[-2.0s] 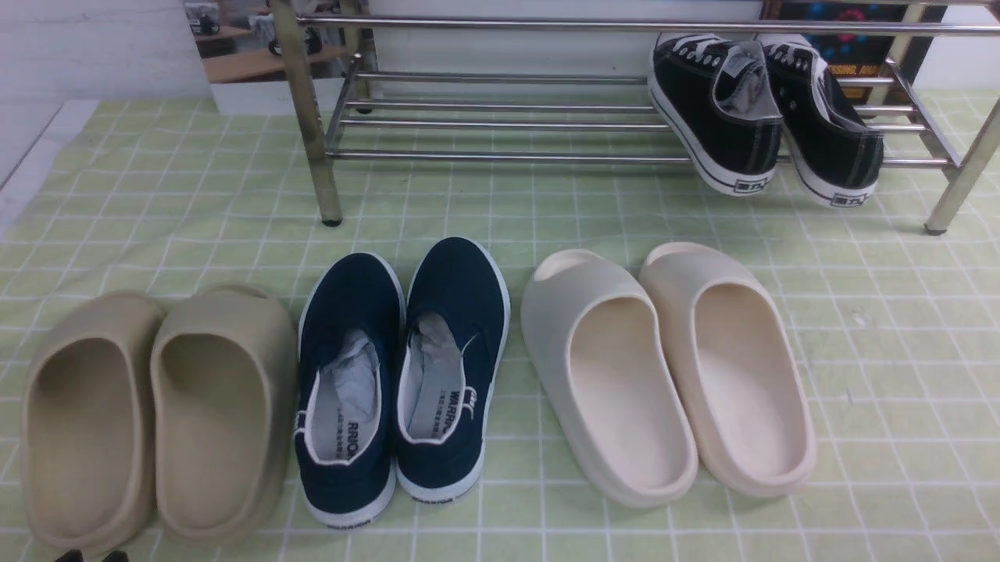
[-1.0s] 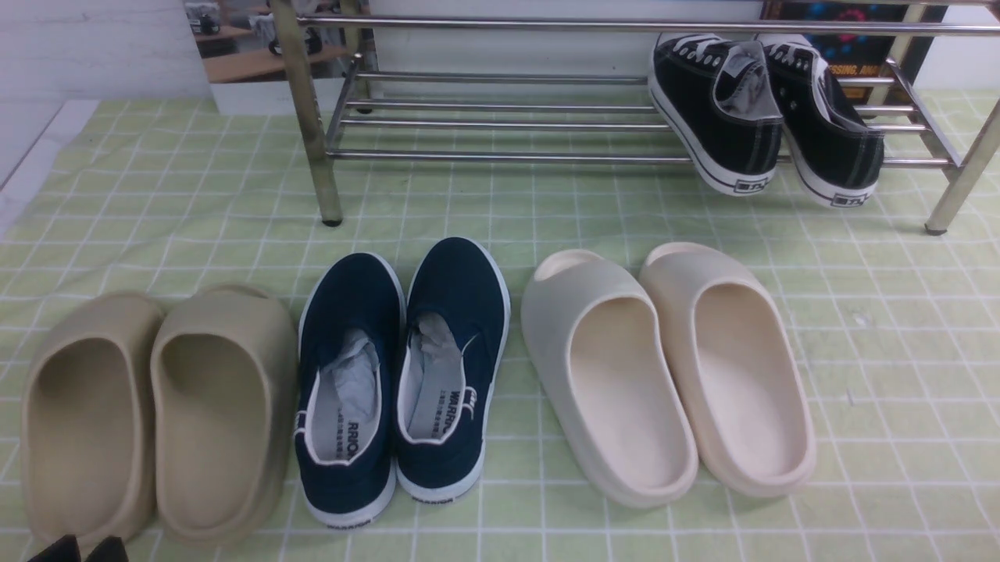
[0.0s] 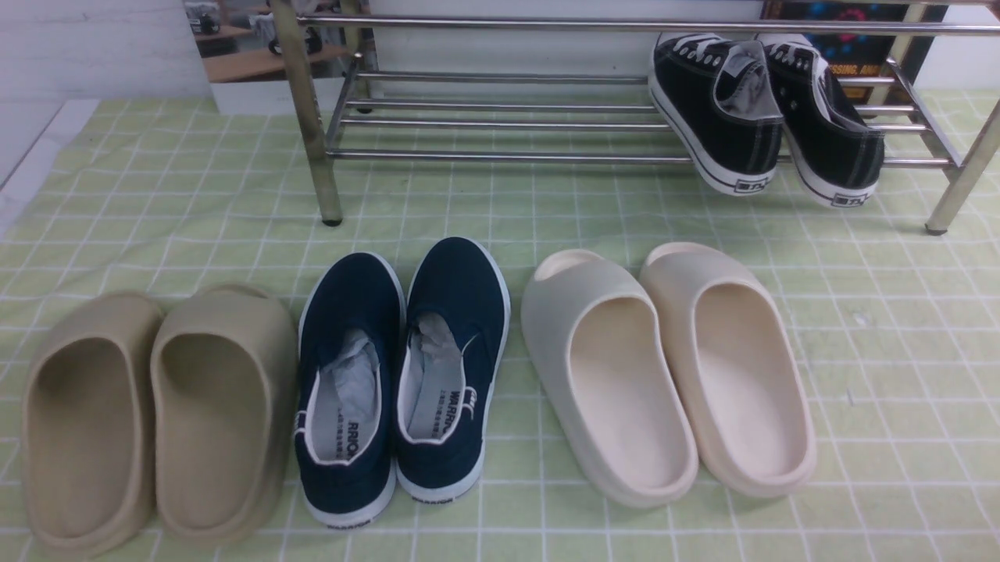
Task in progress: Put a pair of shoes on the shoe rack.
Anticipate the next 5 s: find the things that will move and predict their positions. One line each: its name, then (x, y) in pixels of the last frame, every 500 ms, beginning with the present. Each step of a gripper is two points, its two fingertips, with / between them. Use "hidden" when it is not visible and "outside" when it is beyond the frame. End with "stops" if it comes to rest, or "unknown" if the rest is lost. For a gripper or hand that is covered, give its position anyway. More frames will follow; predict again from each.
navy canvas shoe: (350, 389) (350, 389) (350, 389) (345, 369) (346, 263) (425, 156) (412, 142) (416, 137) (425, 124) (428, 103) (428, 119)
robot's left gripper: outside (43, 339)/(43, 339) (309, 464)/(336, 462) (316, 413)/(331, 410) (330, 216)/(336, 215) (415, 119)/(419, 118) (381, 91)/(426, 77) (381, 160)/(422, 151) (401, 133)/(404, 133) (408, 95)/(424, 91) (343, 87)/(392, 83)

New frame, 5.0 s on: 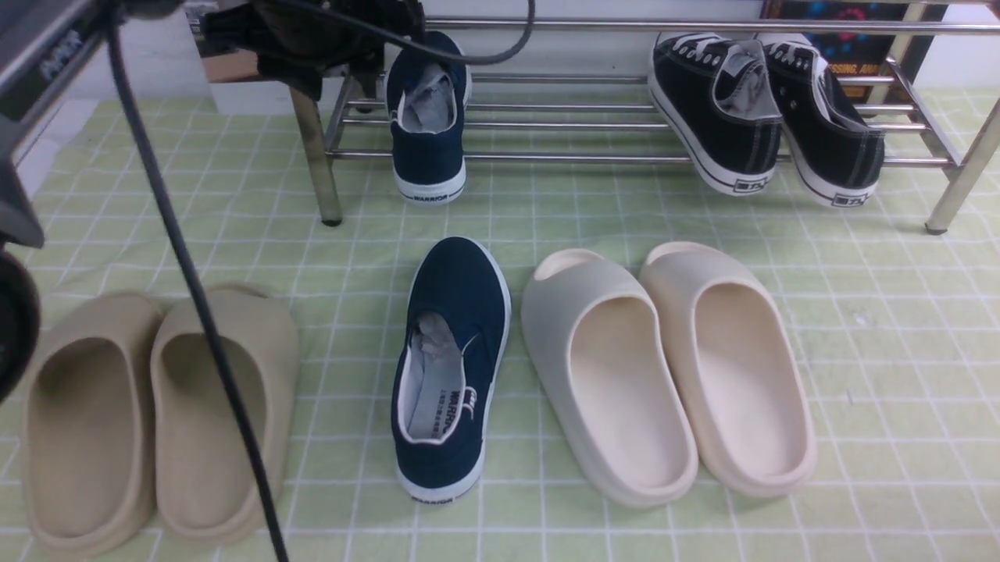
navy canvas shoe: (450, 370) (450, 370) (450, 356) (464, 275) (457, 330) (450, 387) (487, 329) (551, 215) (548, 140) (540, 136) (532, 131)
robot's left gripper: (343, 87)/(392, 83) (410, 385)/(444, 385) (422, 365)/(423, 365) (475, 210)/(476, 210) (424, 370)/(425, 370) (403, 373)/(461, 374) (426, 380)/(426, 380) (547, 221)/(548, 221) (520, 152)/(521, 152) (518, 108)/(533, 103) (497, 85)/(524, 79)

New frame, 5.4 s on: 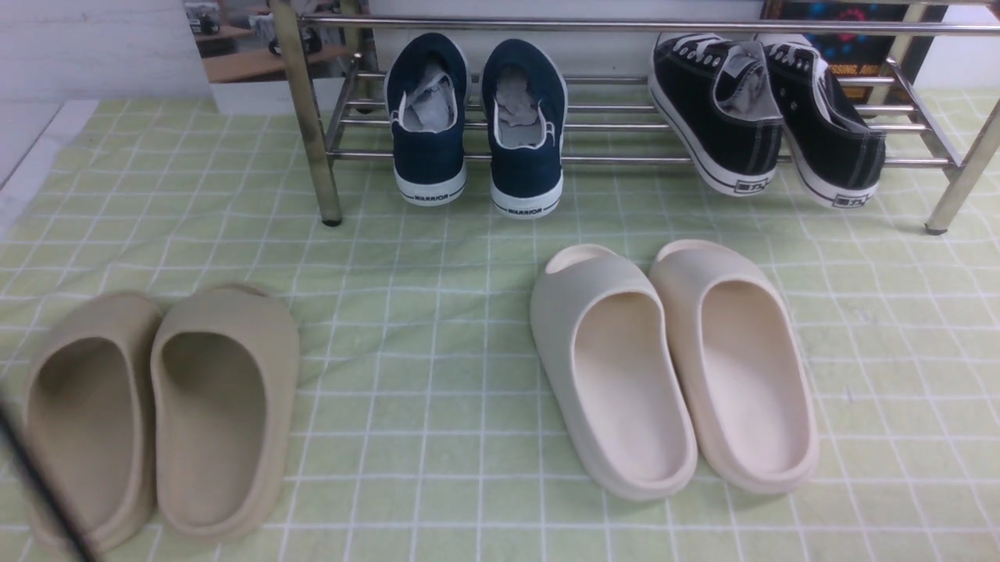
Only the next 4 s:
robot's left gripper: outside (159, 189)/(159, 189) (207, 538)/(207, 538) (111, 466)/(111, 466) outside outside stops

